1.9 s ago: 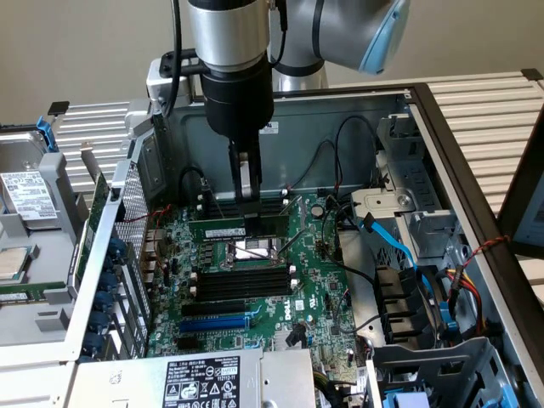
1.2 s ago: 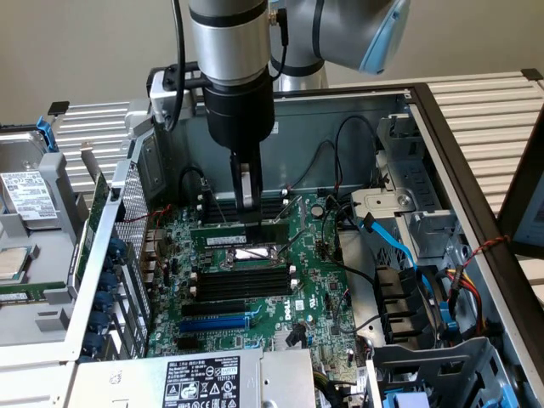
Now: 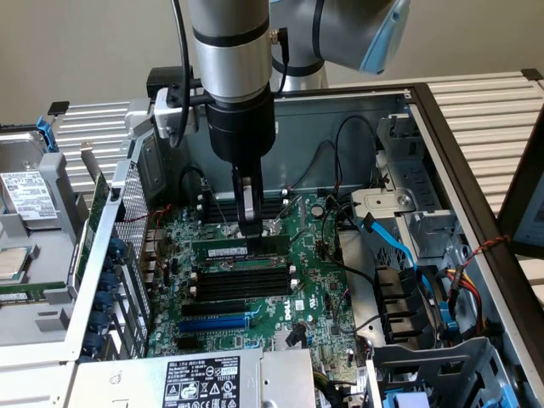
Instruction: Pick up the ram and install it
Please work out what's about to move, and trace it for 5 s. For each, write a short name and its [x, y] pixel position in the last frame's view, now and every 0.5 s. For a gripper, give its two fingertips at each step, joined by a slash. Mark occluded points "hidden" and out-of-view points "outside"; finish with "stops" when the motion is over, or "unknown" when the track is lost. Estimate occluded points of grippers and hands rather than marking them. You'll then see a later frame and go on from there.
green RAM stick: [241, 248] [242, 250] [242, 253] [242, 255] [242, 258] [242, 261] [242, 263] [243, 265] [243, 267] stops
black two-finger gripper: [254, 254]/[253, 251] [255, 256]/[254, 253] [256, 259]/[255, 255] [256, 261]/[255, 258] [256, 263]/[255, 260] [256, 266]/[255, 262] [256, 268]/[255, 265] [256, 270]/[255, 267] stops

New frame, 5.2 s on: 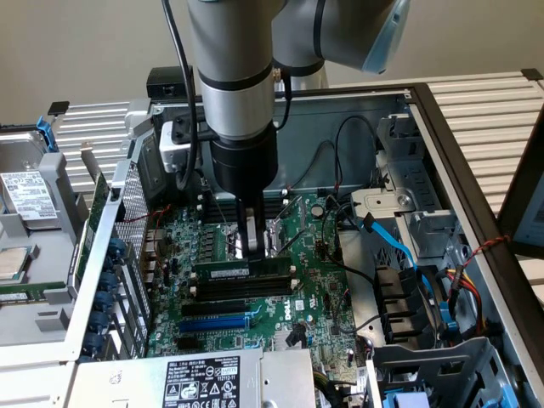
green RAM stick: [243, 269] [243, 271] [243, 273] [243, 274] [242, 275] [242, 275] [242, 276] [242, 278] [242, 279] stops
black two-finger gripper: [257, 275]/[256, 271] [256, 276]/[256, 273] [256, 277]/[255, 274] [256, 278]/[255, 275] [256, 279]/[255, 276] [255, 280]/[254, 277] [255, 281]/[254, 278] [255, 282]/[254, 279] [255, 283]/[254, 280] [254, 285]/[253, 281] [253, 288]/[251, 279]

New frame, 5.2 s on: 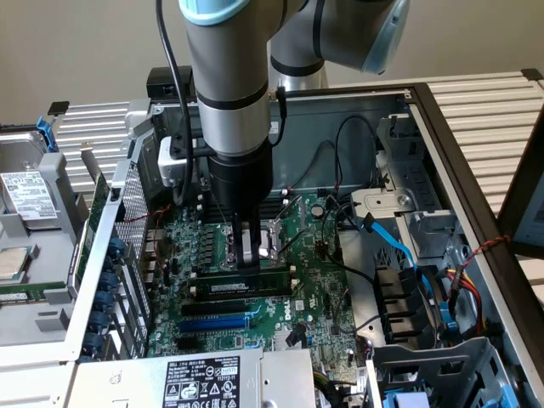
black two-finger gripper: [252, 290]/[251, 278] [248, 286]/[247, 275] [245, 281]/[244, 274] [245, 278]/[244, 274] [245, 275]/[244, 271] [244, 273]/[243, 269] [242, 273]/[241, 270] stops

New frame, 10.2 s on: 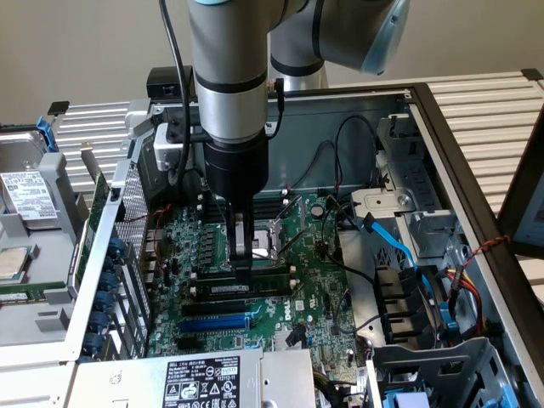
black two-finger gripper: [243, 280]/[242, 276] [243, 280]/[242, 277] [242, 274]/[242, 271] [242, 270]/[241, 266] [241, 266]/[241, 263] stops

